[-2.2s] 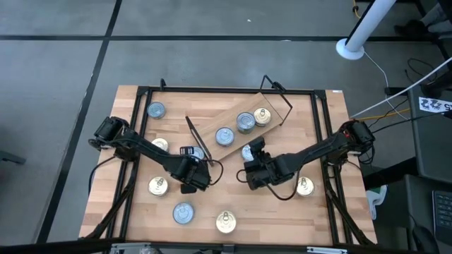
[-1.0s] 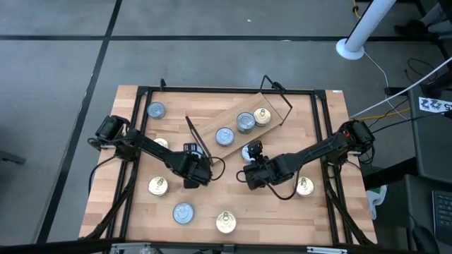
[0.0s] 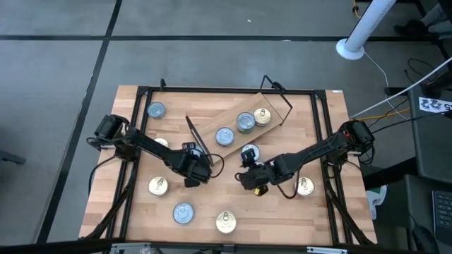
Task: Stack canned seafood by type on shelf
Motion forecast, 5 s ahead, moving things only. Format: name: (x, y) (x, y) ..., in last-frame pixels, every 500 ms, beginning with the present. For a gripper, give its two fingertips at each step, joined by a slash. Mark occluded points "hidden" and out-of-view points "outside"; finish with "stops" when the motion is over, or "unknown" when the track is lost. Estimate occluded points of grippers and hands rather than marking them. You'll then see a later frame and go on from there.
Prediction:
red-labeled silver can: (196, 155) (199, 167) (203, 175) (207, 177) (212, 177) (216, 177) (218, 178) (220, 179) (220, 179) (221, 180) (227, 169)
robot's left gripper: (195, 164)/(195, 164) (199, 177)/(199, 177) (203, 186)/(203, 186) (207, 186)/(207, 186) (212, 184)/(212, 184) (214, 184)/(214, 184) (214, 184)/(214, 184) (219, 186)/(219, 186) (219, 187)/(219, 187) (216, 189)/(217, 193) (212, 183)/(212, 186)
robot's right gripper: (245, 176)/(241, 166) (234, 181)/(229, 170) (224, 186)/(219, 178) (219, 188)/(214, 180) (217, 185)/(213, 177) (220, 182)/(216, 174) (221, 186)/(217, 178) (221, 185)/(217, 177) (220, 183)/(218, 178) (222, 181)/(220, 177) (231, 172)/(230, 167)

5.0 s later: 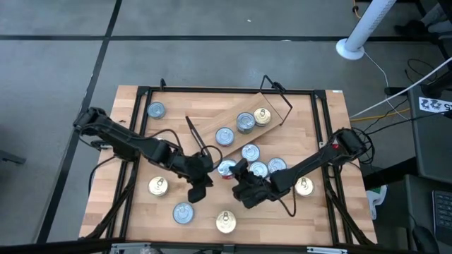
red-labeled silver can: (227, 169) (230, 146) (224, 135) (223, 134) (222, 133) (222, 132) (223, 131) (225, 125) stops
robot's right gripper: (231, 172)/(230, 167) (234, 150)/(233, 146) (228, 139)/(227, 134) (227, 136)/(226, 131) (227, 136)/(226, 131) (228, 138)/(226, 130) (230, 137)/(228, 127) (233, 131)/(231, 121) (230, 125)/(229, 115) (232, 127)/(231, 116) (231, 130)/(230, 120)

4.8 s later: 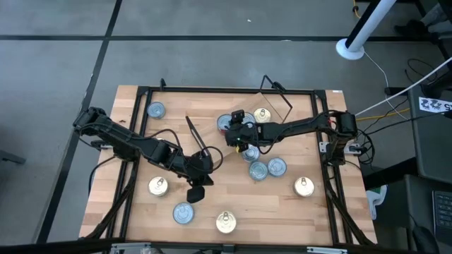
robot's left gripper: (213, 183)/(213, 184) (213, 183)/(213, 184) (213, 183)/(213, 184) (214, 184)/(214, 185) (233, 189)/(233, 190) (248, 179)/(247, 183) (249, 170)/(249, 175) stops
robot's right gripper: (231, 131)/(230, 121) (232, 130)/(230, 120) (233, 130)/(231, 119) (249, 138)/(246, 127) (266, 156)/(264, 144) (273, 163)/(272, 152) (267, 179)/(265, 167) (268, 182)/(264, 171) (266, 178)/(264, 173) (263, 177)/(262, 175) (261, 176)/(261, 176)

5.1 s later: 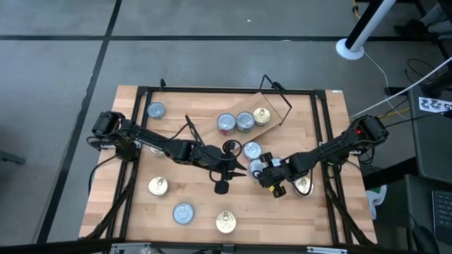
silver-topped can: (257, 168) (257, 168) (253, 170) (248, 171) (242, 168) (237, 161) (231, 151) (225, 146) (220, 143) stops
robot's left gripper: (247, 171)/(246, 175) (247, 171)/(246, 175) (247, 171)/(246, 175) (243, 169)/(243, 173) (243, 169)/(242, 174) (241, 172)/(240, 176) stops
robot's right gripper: (261, 176)/(261, 176) (261, 177)/(261, 177) (256, 179)/(256, 179) (251, 178)/(251, 178) (246, 174)/(246, 174) (239, 171)/(239, 171) (234, 155)/(234, 155) (227, 153)/(227, 153) (222, 147)/(222, 147) stops

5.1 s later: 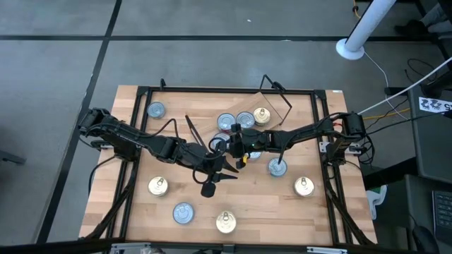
red-labeled silver can: (252, 150) (252, 150) (252, 150) (252, 150) (252, 150) (252, 150) (251, 152) (249, 154) (247, 156) (243, 154) (238, 145)
robot's left gripper: (238, 173)/(237, 178) (238, 173)/(237, 178) (238, 173)/(237, 178) (238, 173)/(237, 178) (238, 173)/(237, 178) (238, 173)/(237, 178) (228, 163)/(227, 168) (219, 155)/(218, 160) stops
robot's right gripper: (221, 149)/(220, 143) (227, 149)/(226, 142) (253, 161)/(251, 154) (260, 162)/(258, 156) (259, 162)/(257, 156) (259, 160)/(258, 158) (259, 159)/(258, 159) (255, 164)/(255, 164) (251, 163)/(251, 163) (249, 160)/(249, 160) (244, 152)/(244, 152)

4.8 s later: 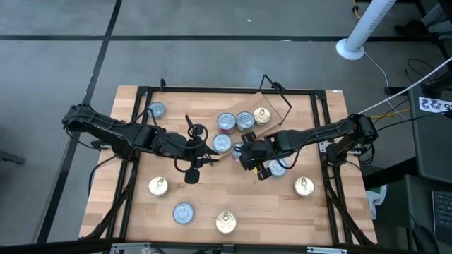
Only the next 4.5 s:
red-labeled silver can: (241, 152) (234, 134) (228, 121) (225, 118) stops
robot's right gripper: (246, 158)/(246, 158) (240, 142)/(240, 142) (235, 125)/(235, 125) (230, 125)/(230, 125) (231, 124)/(231, 124) (231, 125)/(230, 123) (233, 122)/(231, 117) (245, 125)/(244, 120) (270, 165)/(269, 158) (283, 179)/(281, 173)

